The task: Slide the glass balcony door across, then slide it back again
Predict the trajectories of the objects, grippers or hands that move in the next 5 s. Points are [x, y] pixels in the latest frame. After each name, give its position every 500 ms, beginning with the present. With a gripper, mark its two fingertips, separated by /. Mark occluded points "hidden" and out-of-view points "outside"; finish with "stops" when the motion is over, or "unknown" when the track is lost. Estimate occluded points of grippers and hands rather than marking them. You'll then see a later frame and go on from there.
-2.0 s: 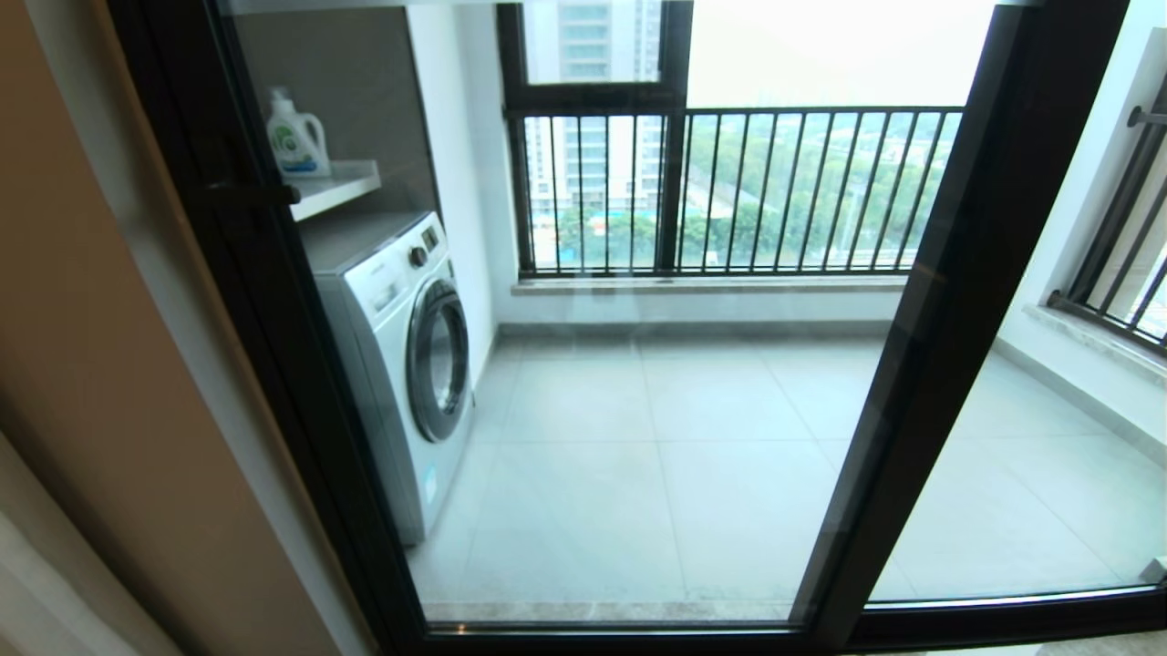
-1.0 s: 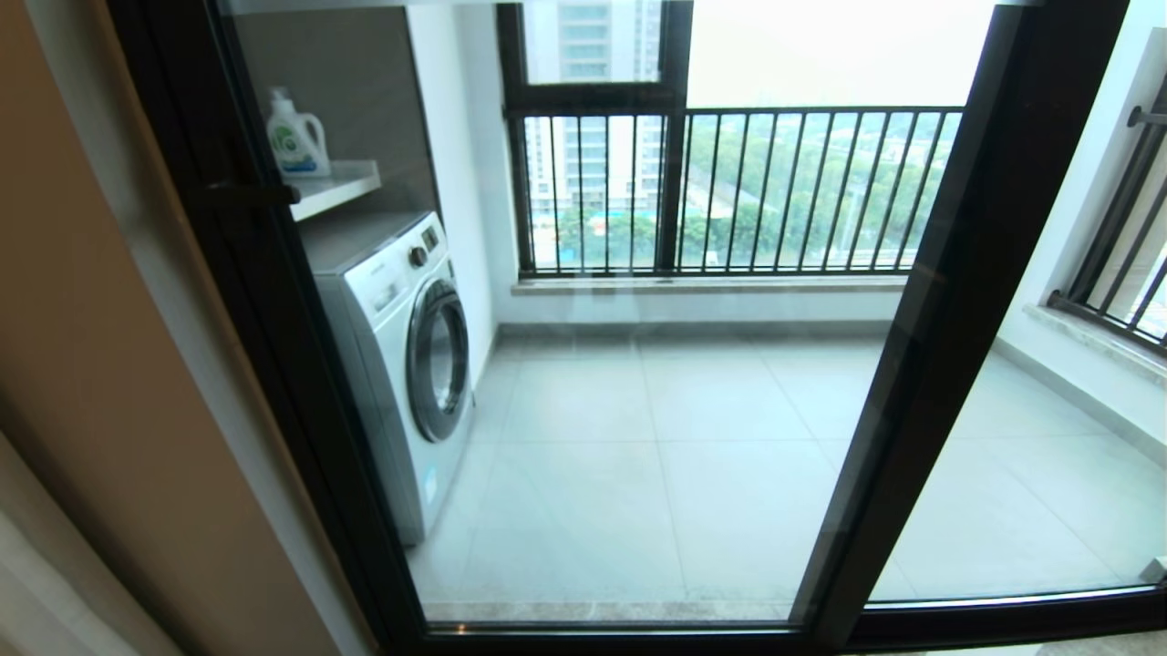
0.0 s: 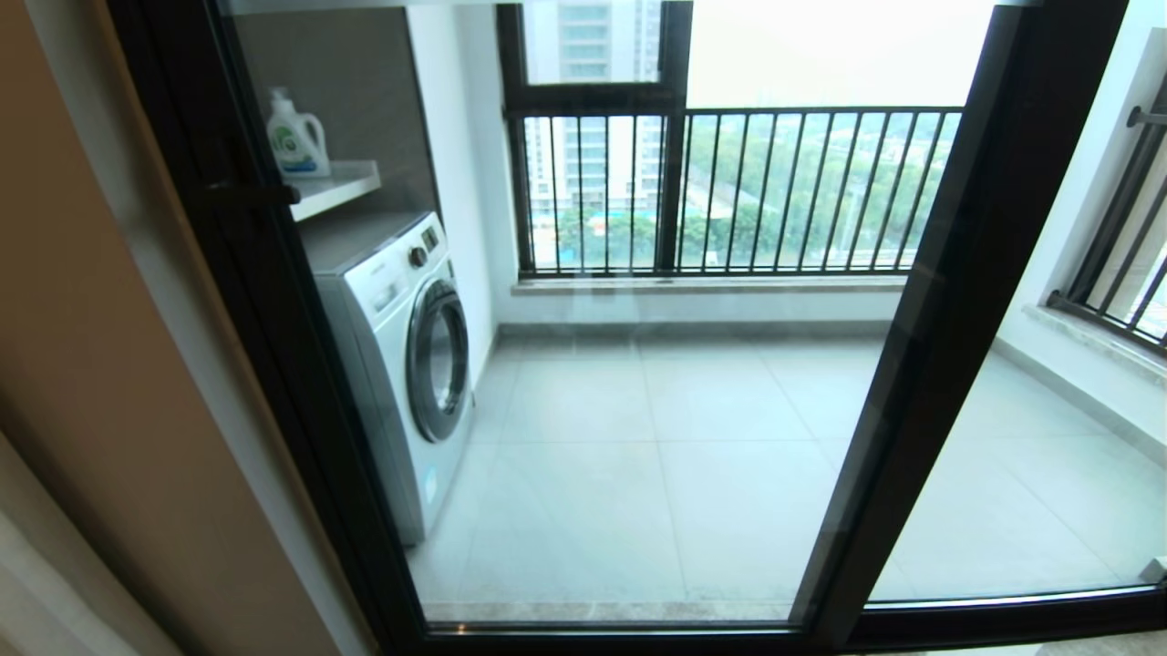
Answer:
robot's left gripper: outside [60, 143]/[65, 143] [194, 63]/[198, 63] [229, 128]/[232, 128] [255, 166]/[258, 166] [269, 213]/[272, 213] [275, 242]/[277, 242] [247, 248]/[250, 248] [218, 248]/[221, 247] [251, 198]/[253, 198] [170, 134]/[174, 134]

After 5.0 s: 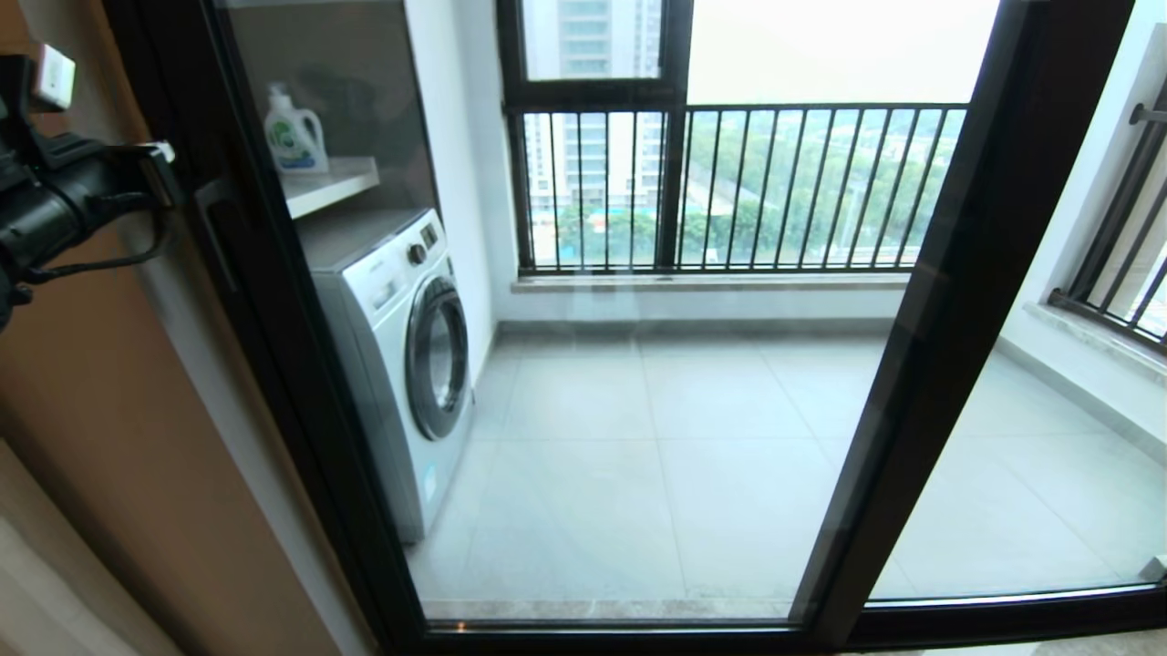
black-framed sliding glass door: [613, 301] [613, 301] [614, 301] [623, 301] [649, 301] [712, 302] [764, 304] [805, 307] [832, 309] [852, 311] [870, 314]
robot's left gripper: [170, 134]/[174, 134] [160, 189]/[163, 189] [218, 208]/[220, 208] [271, 207]/[273, 207] [288, 199]/[291, 199] [341, 184]/[344, 184] [401, 188]/[404, 189] [466, 177]/[468, 177] [538, 179]/[541, 180] [601, 183]/[603, 183] [634, 187]/[637, 188]

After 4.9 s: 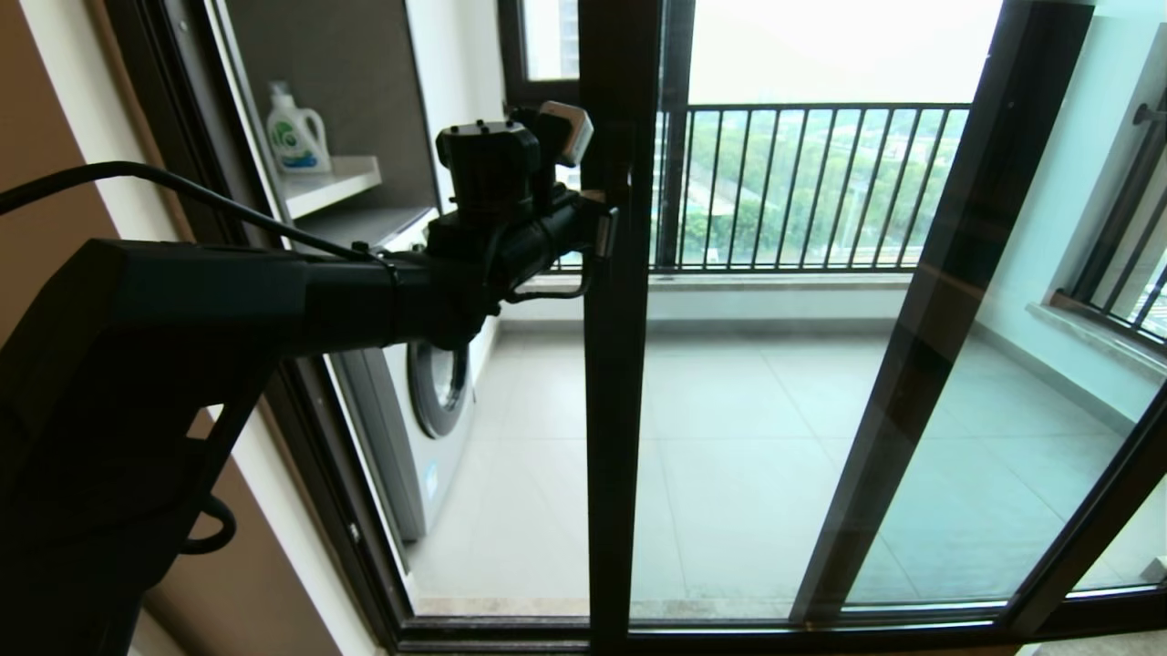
robot's left gripper: [632, 186]/[635, 187] [609, 211]/[612, 212] [460, 167]/[463, 168] [67, 182]/[71, 183] outside outside outside stops
robot's right gripper: outside outside outside outside outside outside outside outside outside outside [968, 223]/[971, 223]

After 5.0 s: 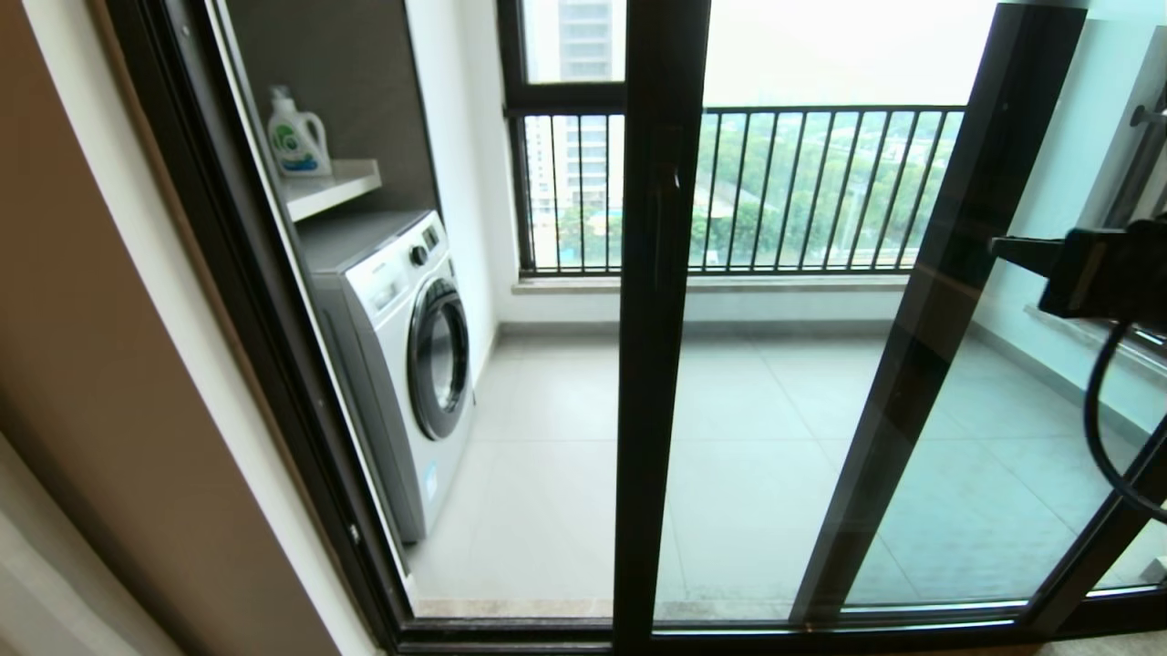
black-framed sliding glass door: [886, 317] [886, 317] [886, 317] [886, 317] [886, 317] [889, 317] [901, 320] [921, 324] [942, 330] [963, 335] [985, 341]
robot's right gripper: [968, 223]/[971, 223] [803, 149]/[805, 149] [689, 150]/[692, 150] [613, 153]/[615, 153] [598, 183]/[601, 183] [638, 181]/[640, 181] [662, 180]/[664, 180] [697, 171]/[699, 171] [746, 166]/[748, 166] [806, 162]/[809, 163] [870, 161]/[872, 161]

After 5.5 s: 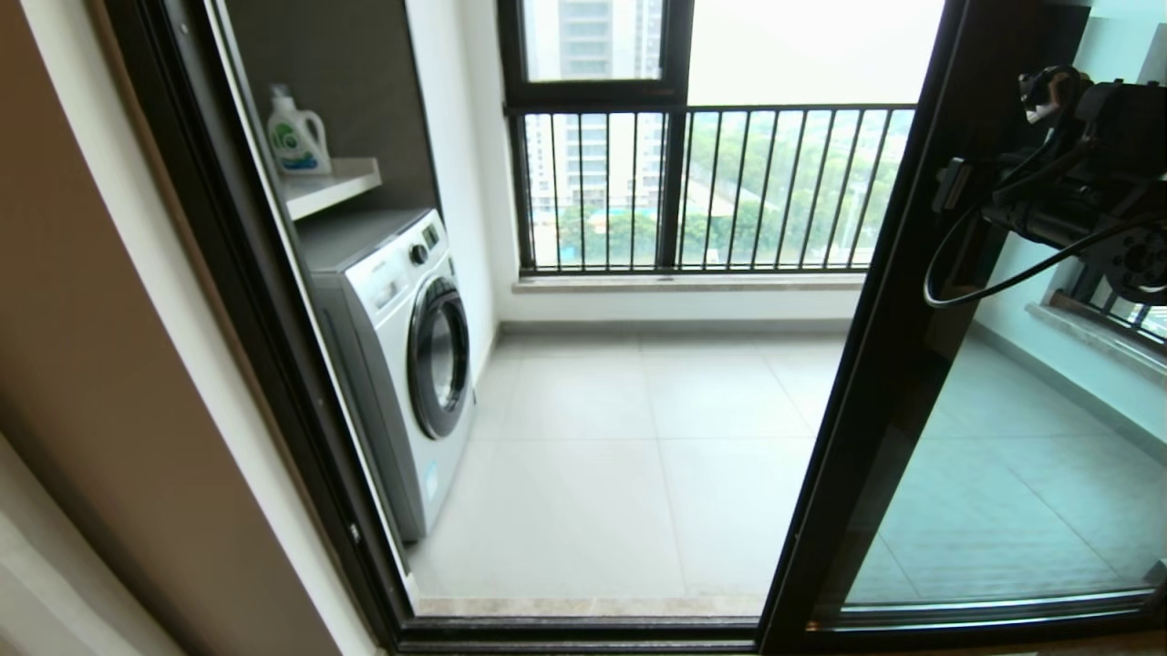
black-framed sliding glass door: [1008, 348] [1021, 351] [1026, 353] [1028, 354] [1036, 357] stops
robot's right gripper: [926, 157]/[929, 157] [938, 147]/[941, 147] [910, 137]/[913, 137] [931, 160]/[933, 160] [962, 160]/[965, 160] [962, 158]/[965, 158] [945, 110]/[948, 110] [1040, 42]/[1043, 42] [1156, 101]/[1159, 102] [1162, 149]/[1165, 149] [1104, 181]/[1107, 181]

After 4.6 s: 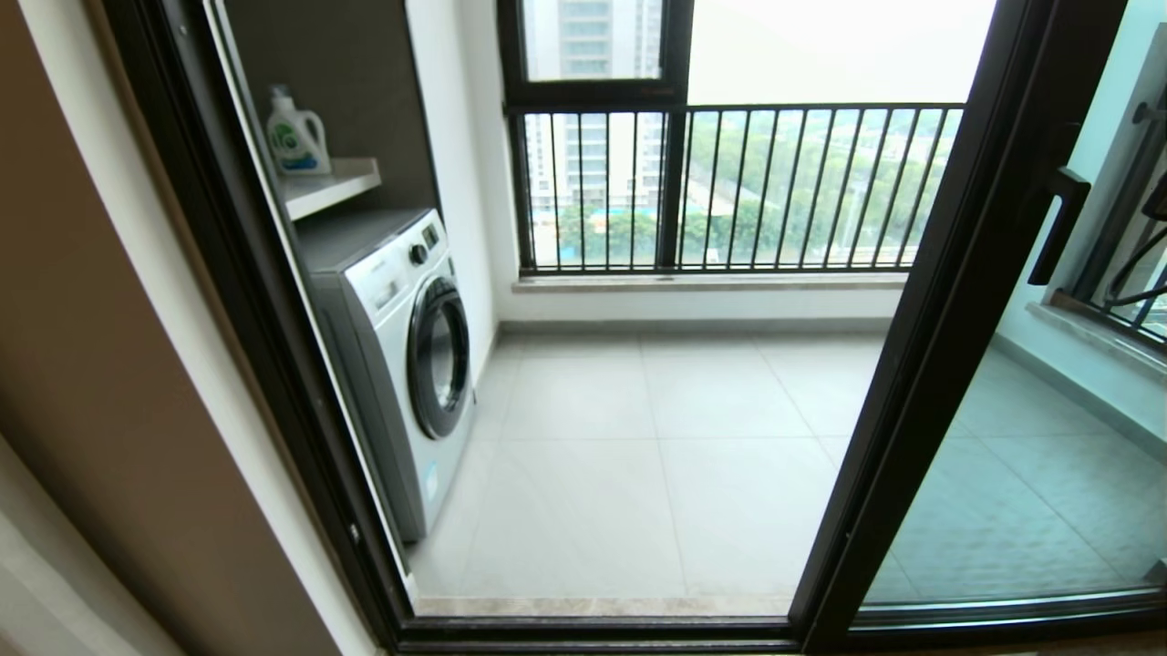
black-framed sliding glass door: [1041, 359] [1040, 359] [1039, 359] [1027, 355] [1015, 351] [1000, 347] [980, 342] [960, 336] [945, 332] [926, 327] [904, 321]
robot's right gripper: [1153, 159]/[1156, 160] [1089, 176]/[1092, 176] [1026, 167]/[1029, 168] [989, 167]/[991, 167] [959, 168]/[962, 168] [911, 170]/[914, 170] [866, 175]/[869, 175] [817, 170]/[819, 170] [775, 172]/[778, 172] [729, 176]/[732, 175] [683, 174]/[685, 174]

